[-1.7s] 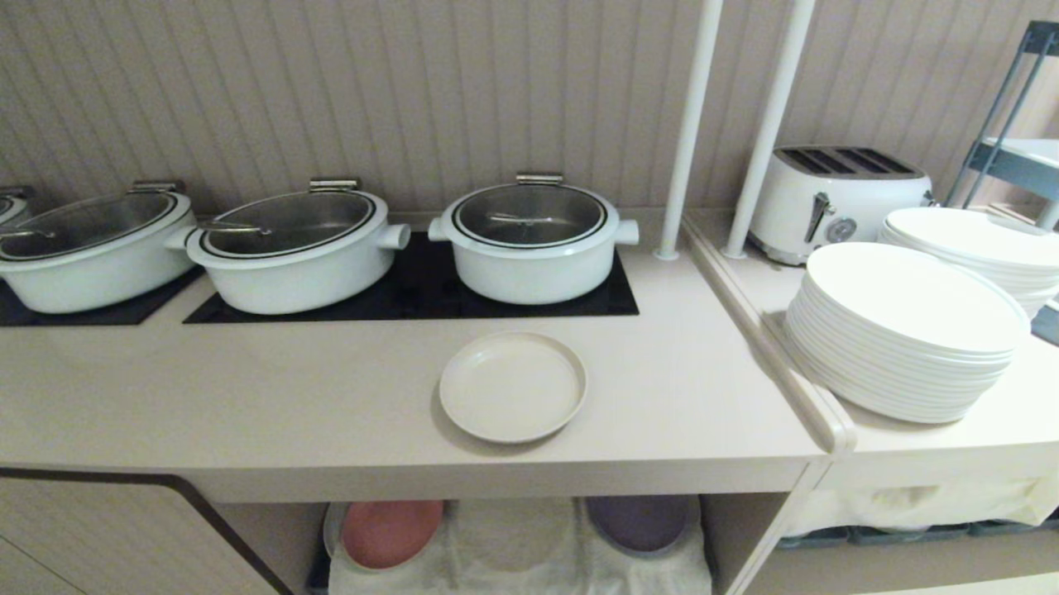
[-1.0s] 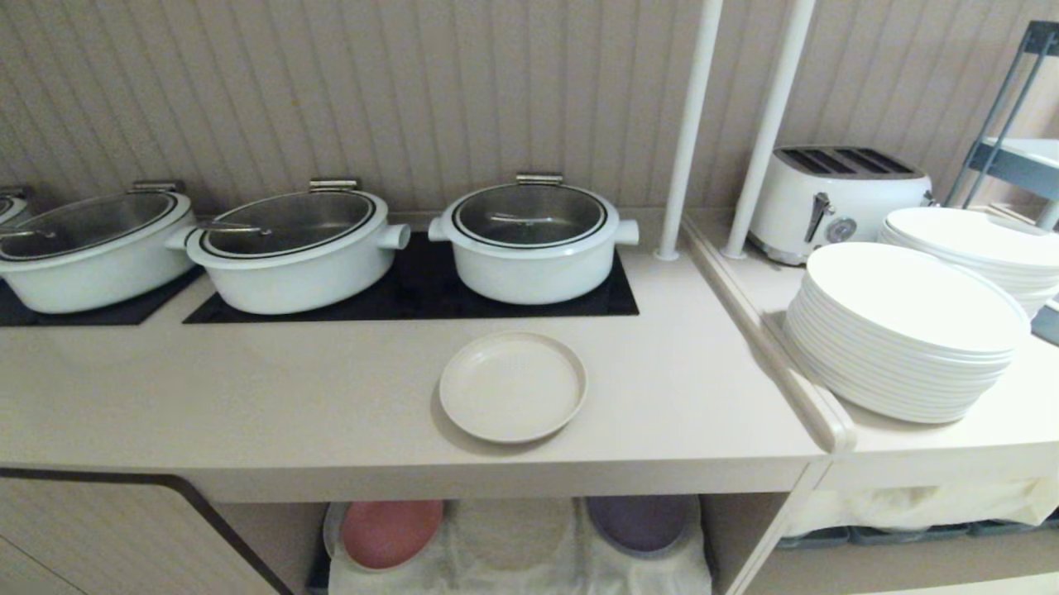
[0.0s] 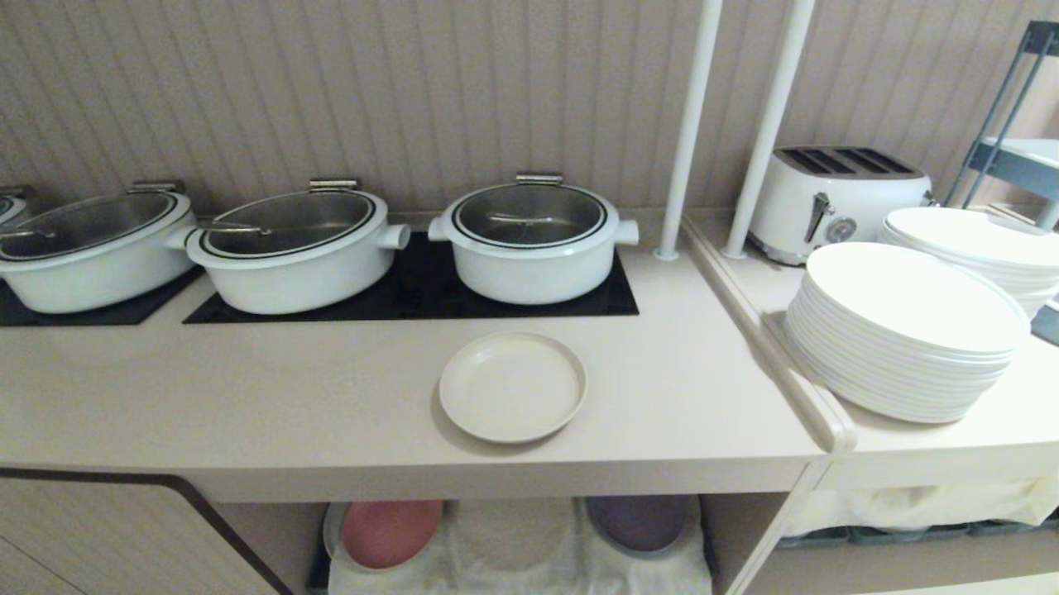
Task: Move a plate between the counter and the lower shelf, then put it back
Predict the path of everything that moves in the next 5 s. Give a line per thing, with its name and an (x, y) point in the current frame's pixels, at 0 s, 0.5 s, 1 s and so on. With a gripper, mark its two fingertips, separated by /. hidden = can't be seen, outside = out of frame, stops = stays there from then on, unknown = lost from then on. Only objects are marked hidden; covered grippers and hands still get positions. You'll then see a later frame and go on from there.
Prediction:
robot's left gripper: outside outside outside (49, 328)/(53, 329) (165, 268)/(168, 269) (258, 297)/(260, 297) (352, 311)/(354, 311) (399, 344)/(402, 345) (432, 356)/(434, 357) (440, 366)/(442, 366) (428, 358)/(471, 361)

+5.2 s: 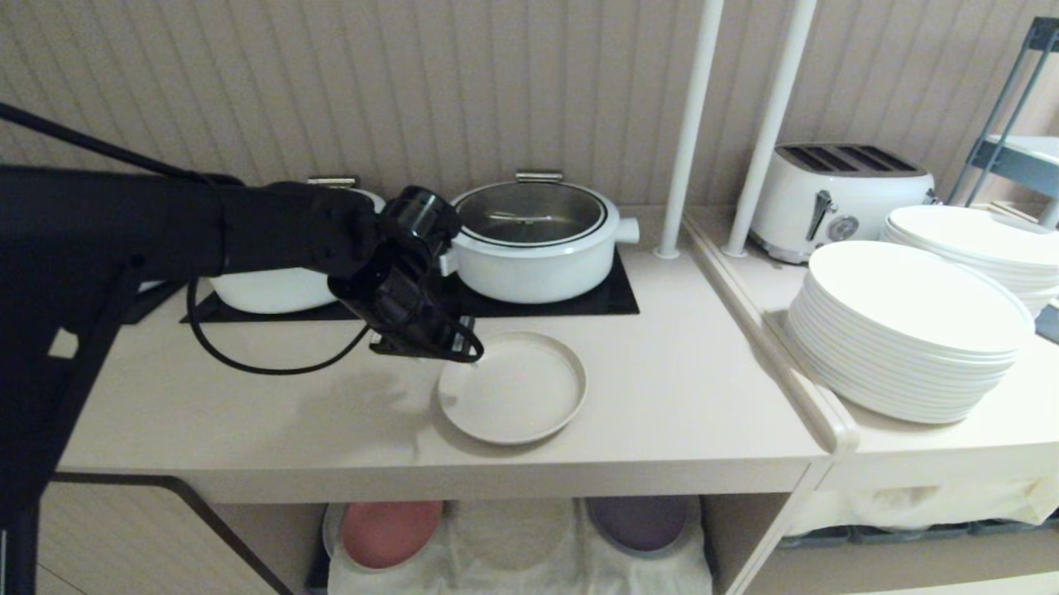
robot's left gripper: (423, 359)/(476, 362) (418, 367)/(483, 373) (418, 373)/(485, 380) (419, 376)/(487, 384) (419, 378)/(488, 386) (422, 381)/(485, 388) (452, 385)/(456, 385) (452, 385)/(456, 385) (449, 381)/(454, 382) (447, 376)/(451, 376) (436, 384)/(440, 384)

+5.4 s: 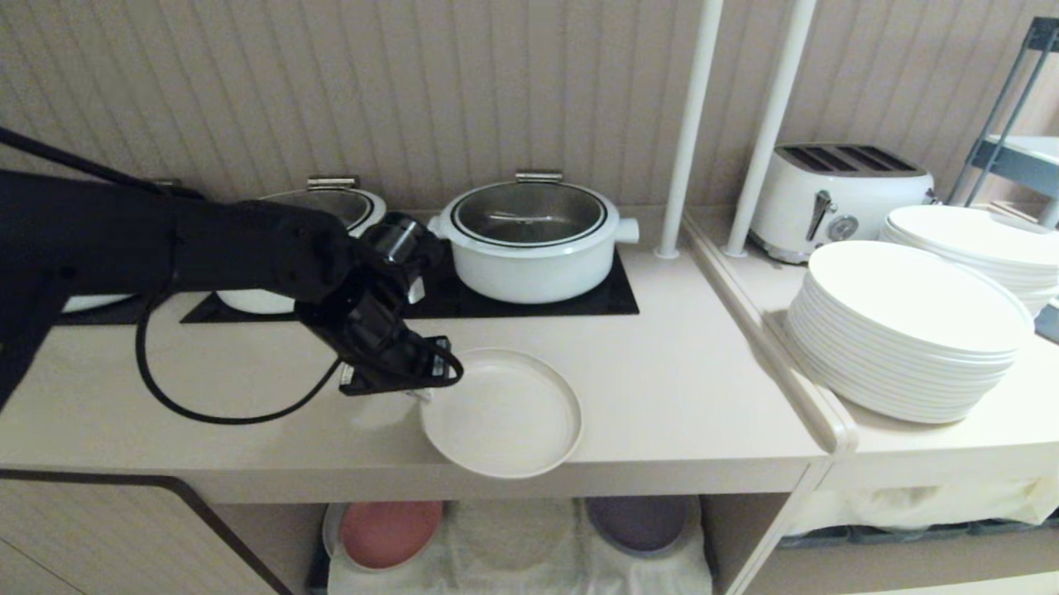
cream plate: (501, 413) (496, 411) (473, 411) (438, 421) (405, 443) (375, 510) (340, 572) (319, 593) stops
robot's left gripper: (424, 396)/(428, 395) (416, 394)/(420, 393) (388, 415)/(392, 413) (339, 425)/(344, 422) (300, 437)/(305, 435) (264, 514)/(269, 512) (213, 572)/(219, 570) outside outside outside outside

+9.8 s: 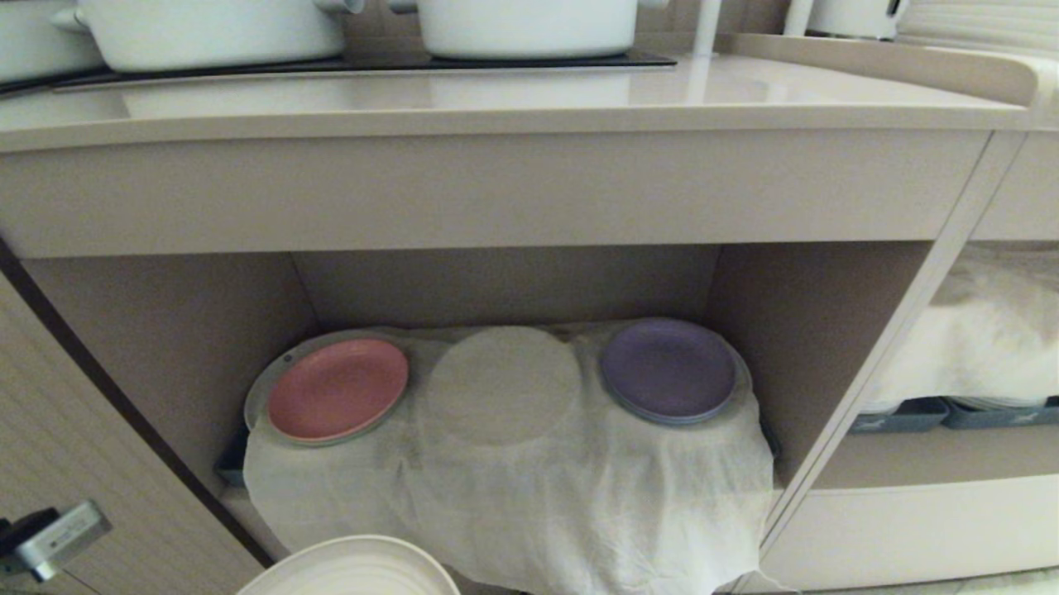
cream plate: (329, 593) (362, 584) (389, 550) (417, 516) (444, 485) (464, 464) (480, 445) (492, 421) (500, 406) (505, 400) (509, 395)
robot's left gripper: outside outside (283, 576)/(288, 574) (323, 533)/(327, 530) (360, 493)/(363, 491) (385, 479)/(388, 476) (406, 462)/(410, 459) (421, 446)/(424, 443) (431, 431)/(434, 428) (437, 427)/(440, 424) (443, 420)/(446, 418)

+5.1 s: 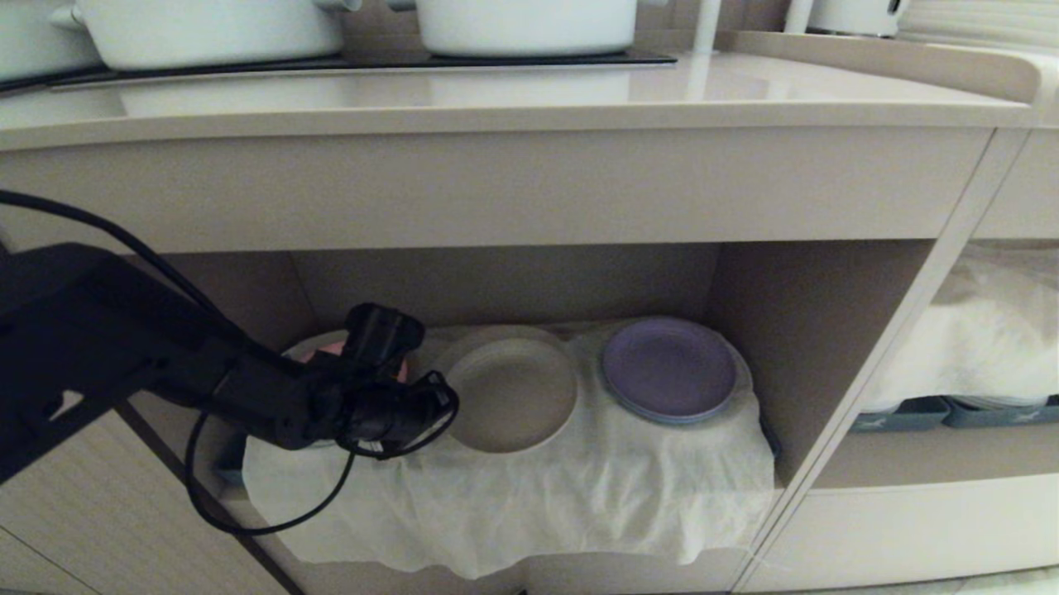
robot's left gripper: (444, 420)/(446, 418) (438, 412)/(440, 410) (441, 411)/(444, 408) (445, 406)/(448, 404) (446, 405)/(449, 403) (446, 408)/(449, 406) (447, 409)/(449, 407) (434, 418)/(460, 396) (423, 425)/(466, 389) (409, 438)/(461, 396) (395, 453)/(454, 409)

